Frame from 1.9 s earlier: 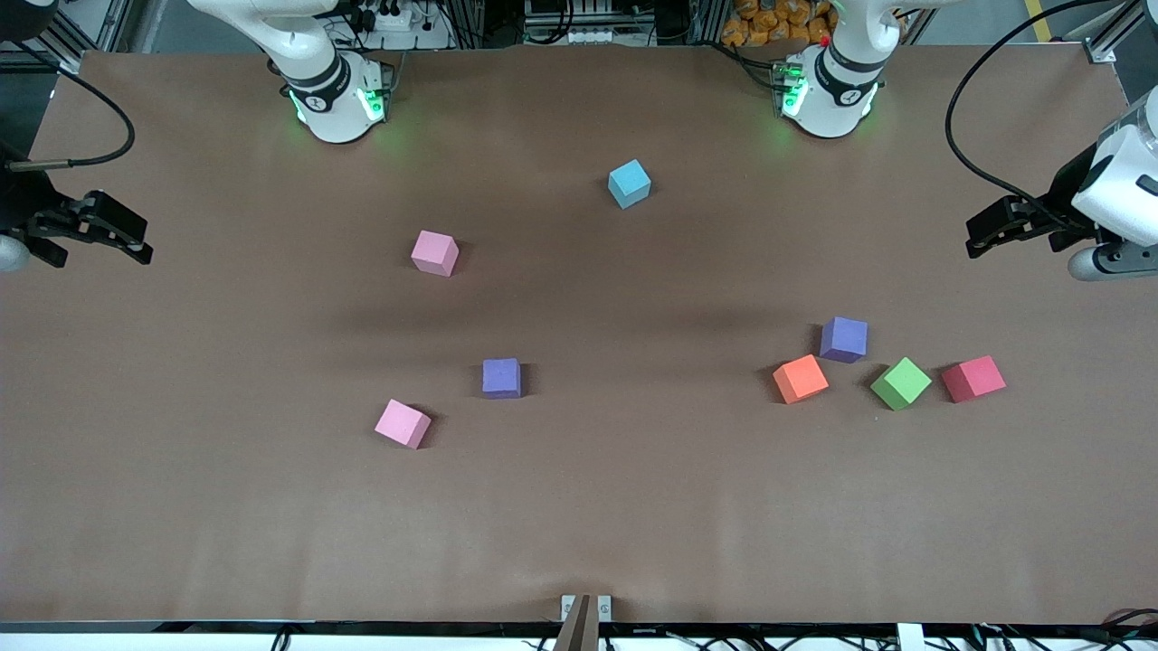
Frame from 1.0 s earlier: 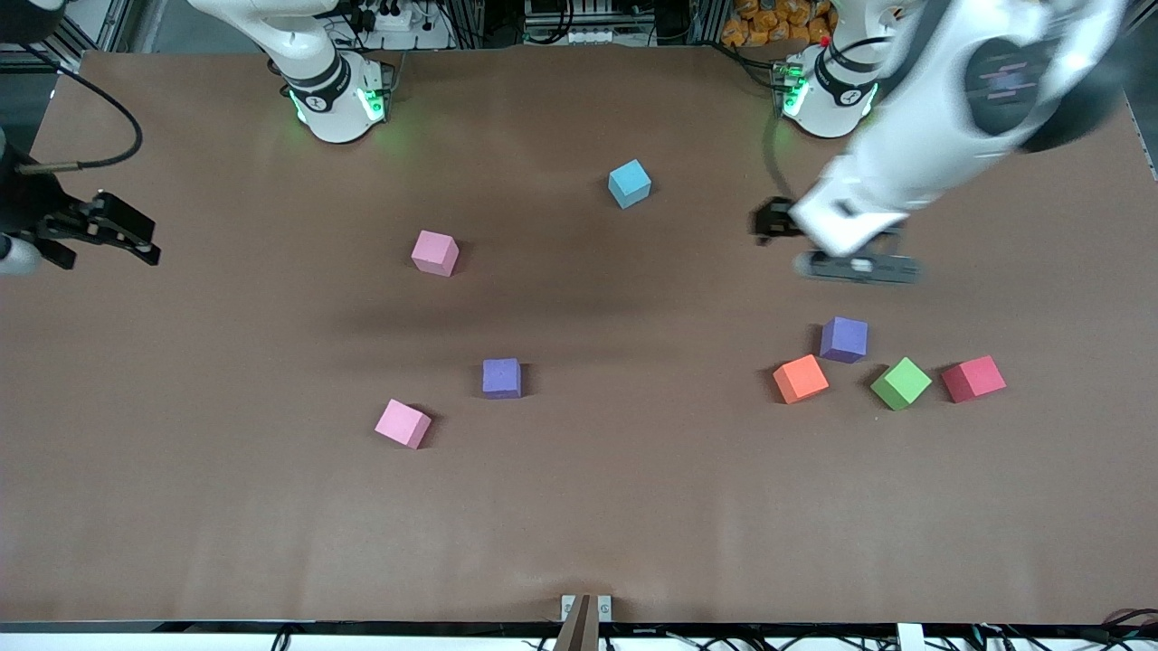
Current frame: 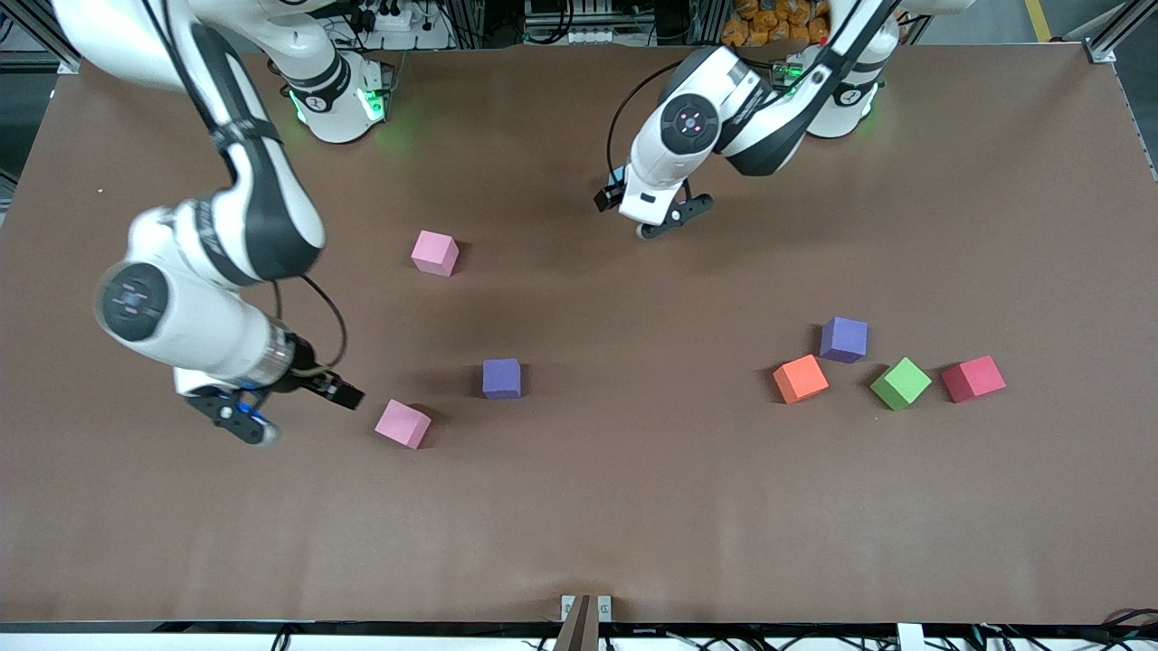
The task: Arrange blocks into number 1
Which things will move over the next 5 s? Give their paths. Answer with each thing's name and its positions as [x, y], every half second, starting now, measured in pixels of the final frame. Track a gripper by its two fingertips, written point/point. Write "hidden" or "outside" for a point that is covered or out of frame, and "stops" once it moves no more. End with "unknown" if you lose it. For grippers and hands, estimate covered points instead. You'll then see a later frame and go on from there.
light blue block: [630, 183] hidden hidden hidden hidden hidden [608, 190] hidden hidden [606, 199] [606, 199]
pink block: [402, 423] [402, 423] [402, 423] [401, 422] [393, 415] [385, 407] [379, 398] [393, 363] [407, 327] [463, 300] [543, 265]
robot's left gripper: [609, 204]/[651, 182] [612, 200]/[651, 178] [611, 191]/[649, 169] [610, 191]/[646, 169] [606, 188]/[640, 168] [607, 186]/[631, 177] [587, 178]/[613, 174] [591, 187]/[618, 187] [581, 202]/[624, 202] [625, 280]/[672, 268] [747, 362]/[794, 345]
robot's right gripper: [311, 372]/[355, 399] [357, 395]/[396, 424] [371, 412]/[408, 440] [373, 416]/[409, 443] [378, 419]/[414, 441] [386, 424]/[413, 437] [358, 398]/[388, 405] [363, 346]/[395, 352] [386, 322]/[417, 326] [442, 300]/[473, 302] [532, 263]/[562, 263]

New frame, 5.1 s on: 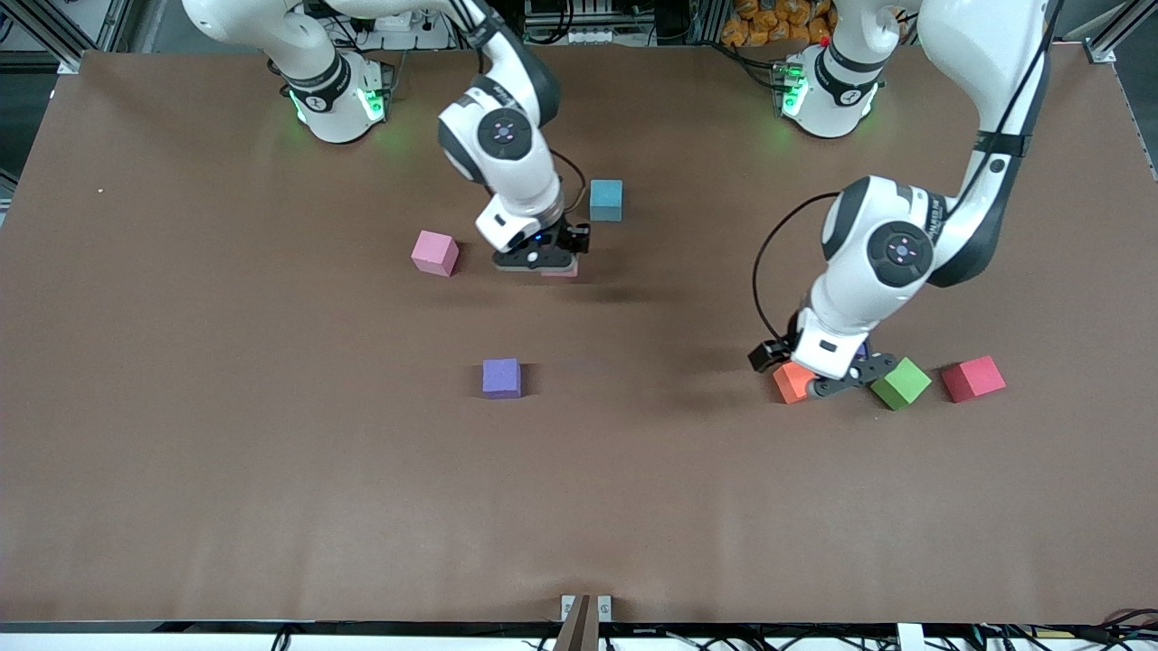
pink block: [557, 259] [600, 241] [608, 232] [605, 226] [603, 226] [603, 226] [603, 226] [603, 226] hidden hidden hidden
orange block: [800, 378] [800, 378] [800, 378] [800, 378] [798, 378] [783, 380] [714, 367] [651, 320] [615, 288] [601, 275] [599, 264]
robot's left gripper: [758, 367]/[805, 350] [794, 379]/[840, 362] [791, 390]/[838, 375] [785, 392]/[831, 377] [779, 390]/[824, 375] [769, 385]/[798, 377] [697, 367]/[728, 365] [624, 317]/[653, 319] [591, 282]/[619, 284] [585, 272]/[612, 274] [582, 263]/[609, 265]
robot's right gripper: [541, 259]/[570, 260] [587, 240]/[615, 241] [592, 234]/[620, 234] [589, 229]/[619, 228] [574, 235]/[620, 236] [474, 316]/[522, 321] [447, 380]/[497, 381] [456, 393]/[505, 393] [463, 394]/[511, 394] [478, 385]/[525, 382] [475, 387]/[512, 384]

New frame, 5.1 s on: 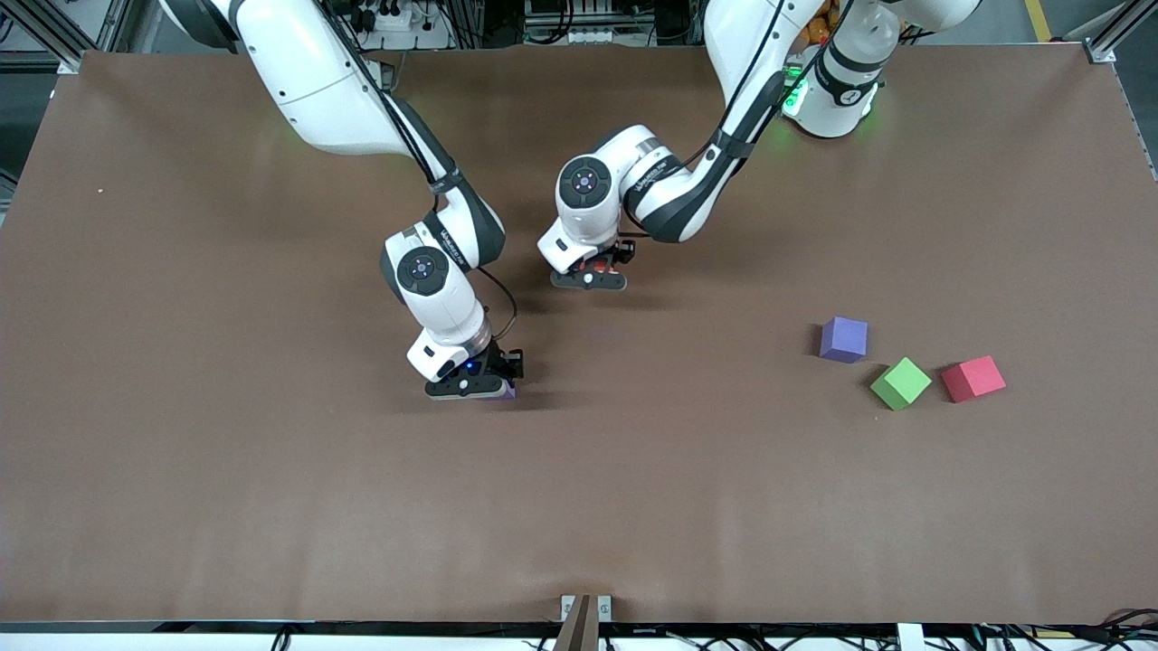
purple block: [496, 380] [499, 363] [502, 347] [509, 329] [541, 302] hidden [606, 300] [610, 287] stops
robot's left gripper: [582, 260]/[608, 262] [584, 254]/[610, 256] [573, 262]/[619, 261] [611, 291]/[661, 282] [738, 348]/[790, 342] [826, 351]/[877, 351] [886, 358]/[938, 354] [902, 369]/[948, 358] [883, 387]/[924, 368] [882, 391]/[923, 371] [885, 394]/[915, 381]
robot's right gripper: [479, 388]/[510, 385] [480, 382]/[508, 381] [471, 350]/[500, 350] [492, 334]/[521, 336] [533, 310]/[562, 310] [568, 317]/[596, 317] [592, 303]/[620, 304] [594, 291]/[621, 292] [590, 290]/[617, 292] [586, 290]/[620, 292] [556, 287]/[605, 292]

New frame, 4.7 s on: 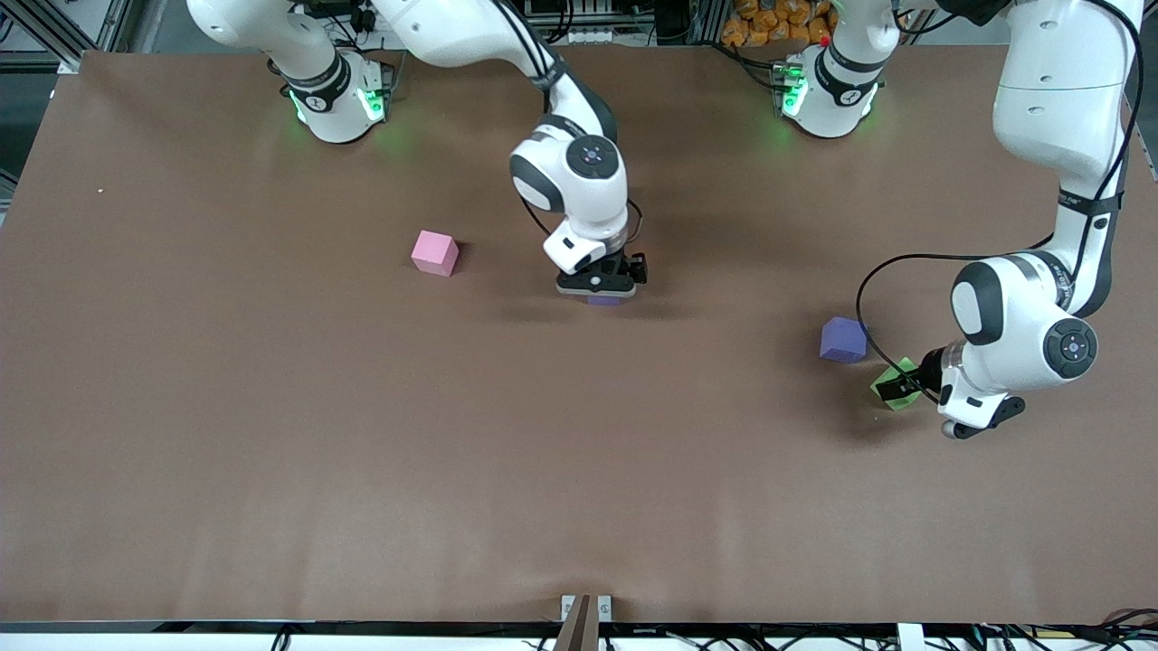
green block: [901, 383] [873, 395] [830, 400] [741, 383] [667, 362] [633, 341] hidden hidden hidden hidden [604, 311]
robot's left gripper: [881, 391]/[920, 372] [881, 396]/[909, 387] [815, 401]/[847, 402] [731, 388]/[763, 391] [634, 350]/[664, 347] [604, 326]/[633, 322] [596, 316]/[625, 313] [592, 310]/[620, 308] [589, 307]/[617, 306] [580, 306]/[622, 304] [594, 339]/[645, 331]
robot's right gripper: [580, 289]/[626, 291] [521, 292]/[570, 302] [392, 341]/[448, 342] [276, 347]/[340, 345] [139, 295]/[209, 292] [52, 257]/[126, 256] [56, 248]/[131, 248] [61, 242]/[135, 241] stops

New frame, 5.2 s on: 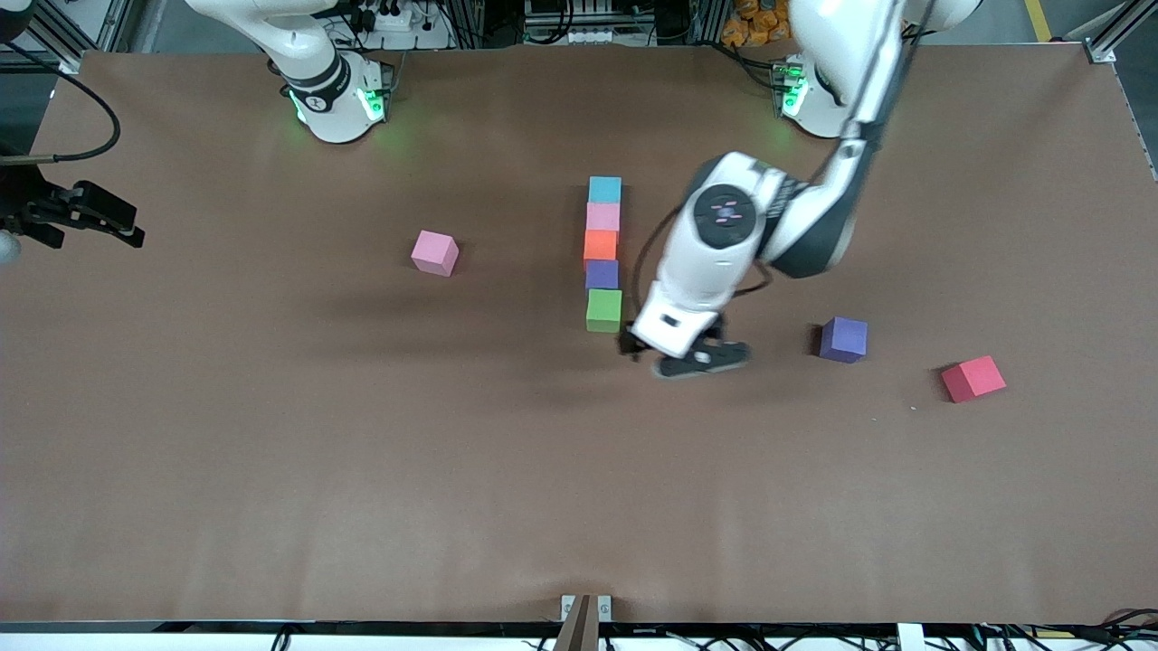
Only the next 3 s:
robot's left gripper: [635, 356]/[687, 346] [770, 358]/[827, 339] [930, 319]/[994, 301] [966, 284]/[1030, 264] [970, 267]/[1036, 250] [950, 238]/[1021, 226] [957, 239]/[1027, 226]

